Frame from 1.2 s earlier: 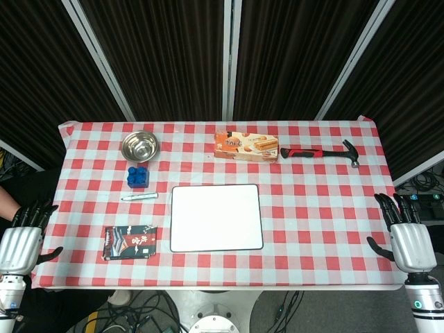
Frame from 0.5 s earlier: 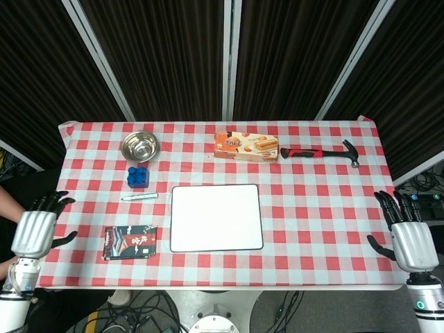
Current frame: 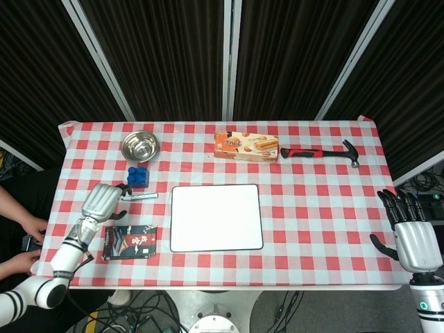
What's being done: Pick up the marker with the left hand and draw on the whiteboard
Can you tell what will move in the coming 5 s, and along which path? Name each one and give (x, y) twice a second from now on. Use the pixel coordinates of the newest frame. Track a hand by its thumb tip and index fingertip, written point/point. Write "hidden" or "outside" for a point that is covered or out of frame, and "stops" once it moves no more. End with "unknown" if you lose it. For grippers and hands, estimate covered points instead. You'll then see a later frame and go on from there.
silver marker: (139, 197) (140, 197) (140, 199) (140, 201) (140, 204) (142, 204) (167, 208) (190, 217) (195, 219) (211, 218) (212, 216)
left robot hand: (126, 212)/(130, 192) (137, 208)/(142, 192) (142, 207)/(147, 193) (147, 210)/(153, 198) (147, 210)/(152, 200) (149, 208)/(152, 199) (174, 211)/(176, 202) (199, 220)/(200, 211) (204, 222)/(206, 214) (220, 223)/(221, 214) (221, 220)/(223, 211)
right robot hand: (371, 236)/(379, 192) (377, 238)/(384, 194) (380, 239)/(388, 196) (381, 240)/(390, 197) (381, 241)/(390, 198) (382, 241)/(391, 198) (380, 242)/(389, 198) (380, 244)/(389, 200) (381, 244)/(390, 200) (385, 244)/(395, 200) (385, 244)/(397, 200)

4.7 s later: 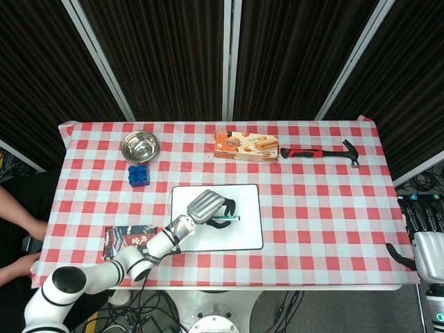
silver marker: (221, 218) (207, 214) (204, 216) (200, 226) (200, 221) (201, 211) (198, 214) (193, 219) (199, 216) (203, 217) (212, 215)
left robot hand: (230, 223)/(231, 214) (216, 218)/(217, 210) (213, 219)/(215, 210) (209, 229)/(211, 220) (209, 223)/(209, 215) (209, 211)/(209, 203) (207, 214)/(206, 206) (202, 219)/(200, 211) (208, 216)/(206, 208) (212, 217)/(211, 209) (221, 215)/(219, 207)
right robot hand: (387, 244)/(398, 200) (384, 244)/(395, 200) (383, 245)/(393, 201) (383, 245)/(392, 201) (383, 244)/(392, 201) (383, 244)/(393, 200) (382, 244)/(391, 201) (380, 246)/(388, 202) (382, 246)/(391, 202) (385, 246)/(395, 202) (392, 247)/(402, 203)

